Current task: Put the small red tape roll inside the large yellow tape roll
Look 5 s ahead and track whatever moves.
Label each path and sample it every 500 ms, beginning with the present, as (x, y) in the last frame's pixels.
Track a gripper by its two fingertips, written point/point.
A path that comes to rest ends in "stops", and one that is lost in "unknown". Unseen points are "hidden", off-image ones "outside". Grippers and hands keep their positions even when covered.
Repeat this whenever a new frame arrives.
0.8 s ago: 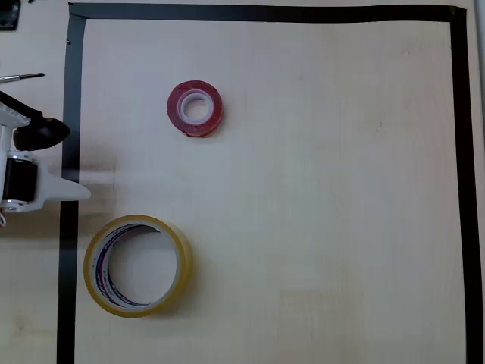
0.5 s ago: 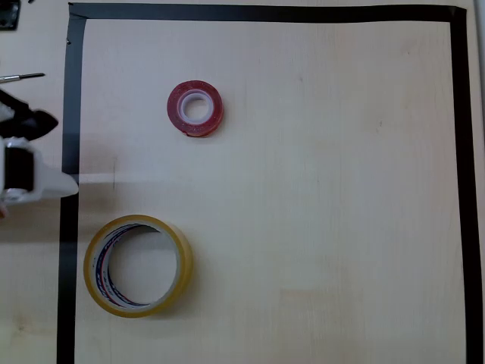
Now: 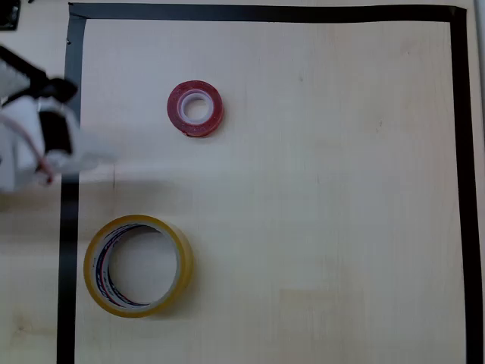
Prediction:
small red tape roll: (195, 108) (195, 108) (195, 108) (195, 108) (190, 110) (182, 110) (172, 116) (166, 153) (148, 242) (146, 256) (146, 259)
white and black robot gripper: (115, 155)/(77, 89) (176, 71)/(126, 41) (182, 85)/(133, 58) (188, 99)/(141, 74) (191, 107)/(152, 84) (181, 107)/(157, 92) (168, 114)/(147, 100) (161, 151)/(139, 132) (145, 244)/(123, 194) (151, 261)/(119, 207) (158, 259)/(115, 203)

